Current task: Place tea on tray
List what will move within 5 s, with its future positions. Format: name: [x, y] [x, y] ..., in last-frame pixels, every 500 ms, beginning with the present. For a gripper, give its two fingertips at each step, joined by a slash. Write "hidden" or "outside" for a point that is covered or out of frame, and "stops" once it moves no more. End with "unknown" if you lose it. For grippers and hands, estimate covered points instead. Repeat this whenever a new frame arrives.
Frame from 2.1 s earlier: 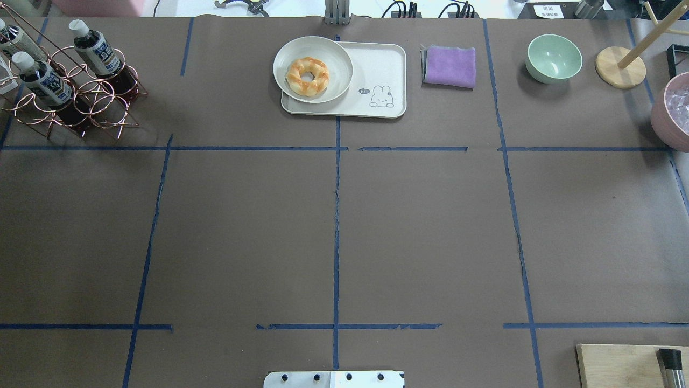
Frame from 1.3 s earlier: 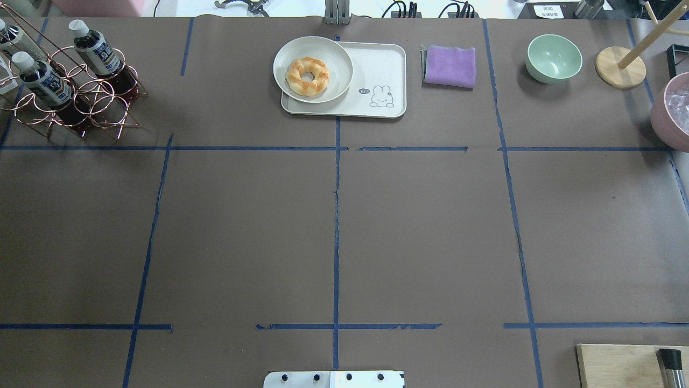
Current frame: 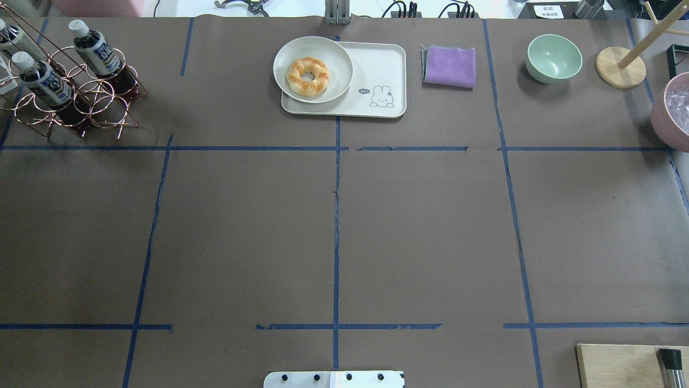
robot's left gripper: outside outside outside outside outside outside outside/[8, 60] [5, 66]/[46, 70] [11, 70]/[49, 74] [11, 69]/[49, 73] [6, 63]/[44, 66]

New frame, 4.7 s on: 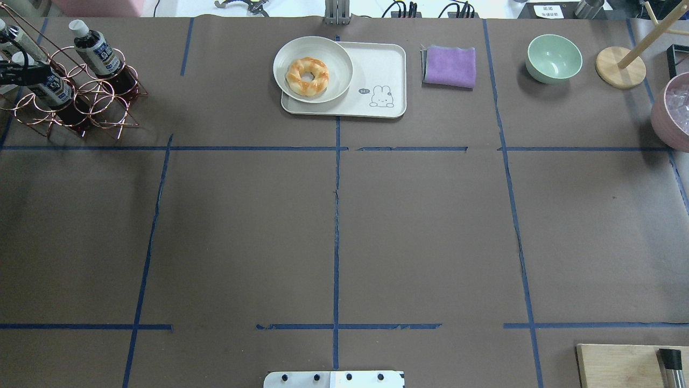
tea bottle with white cap: [54, 92] [54, 92] [54, 92] [54, 92] [54, 92] [49, 88] [42, 82] [35, 77] [23, 72] [8, 74] [0, 90]
robot's left gripper: [10, 67]/[48, 71] [3, 61]/[41, 65] [6, 58]/[41, 60] [9, 56]/[42, 58] [11, 55]/[41, 58] [15, 51]/[30, 52] outside/[15, 37] outside/[11, 32] outside outside outside

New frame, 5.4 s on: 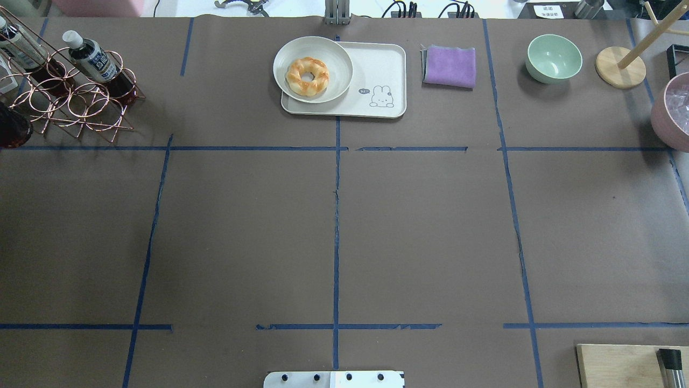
tea bottle with white cap: [0, 109] [63, 125] [160, 144] [252, 161] [305, 168] [327, 169] [332, 171] [335, 175] stops
robot's left gripper: outside outside/[6, 71] [120, 93]/[140, 92] [232, 122]/[251, 121] [293, 116]/[311, 115] [312, 116]/[328, 114] [314, 124]/[330, 122] [318, 133]/[334, 131] [320, 135]/[337, 134] [306, 137]/[354, 132] [295, 127]/[348, 124]

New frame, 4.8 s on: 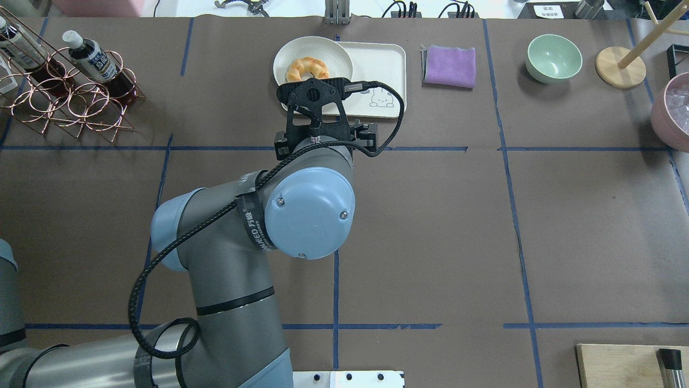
robot's left gripper: [303, 130]/[355, 126] [257, 118]/[309, 119] [173, 122]/[225, 127] [69, 131]/[124, 137] outside/[21, 152] outside outside stops
robot's right gripper: outside outside [648, 80]/outside [552, 83]/[598, 86] [453, 96]/[503, 105] [368, 135]/[421, 141] [309, 145]/[361, 150] [309, 146]/[359, 150] [307, 145]/[351, 148] [309, 146]/[349, 148] [316, 149]/[353, 151]

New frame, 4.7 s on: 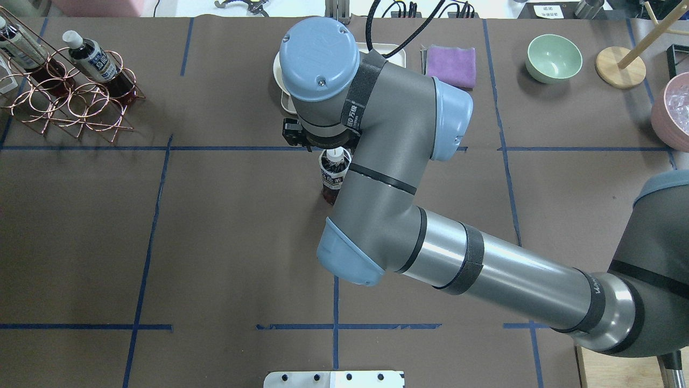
tea bottle with white cap: [336, 176] [336, 176] [336, 176] [337, 170] [347, 134] [370, 90] [393, 46] [391, 47] [388, 47] [385, 48] [382, 49]
robot's right gripper: [312, 147]/[351, 149] [318, 150]/[353, 152] [322, 151]/[351, 153] [327, 151]/[344, 152] [341, 106]/[359, 108] [375, 36]/[393, 37] [390, 14]/[406, 15] [391, 16]/[407, 17] [386, 17]/[401, 17] stops

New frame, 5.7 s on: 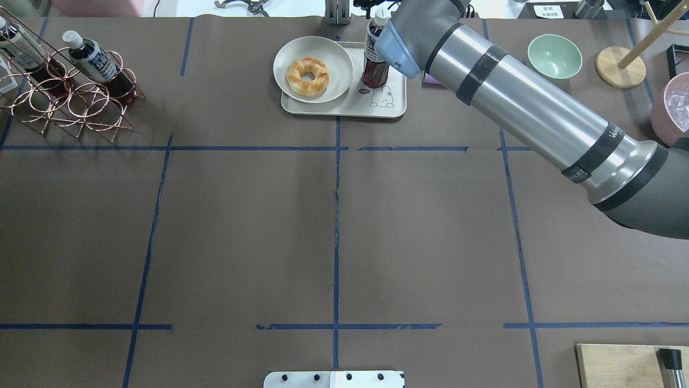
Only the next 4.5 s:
robot's right gripper: [369, 15]/[411, 16] [400, 12]/[446, 16] [512, 53]/[561, 50] [676, 103]/outside outside outside outside outside outside outside

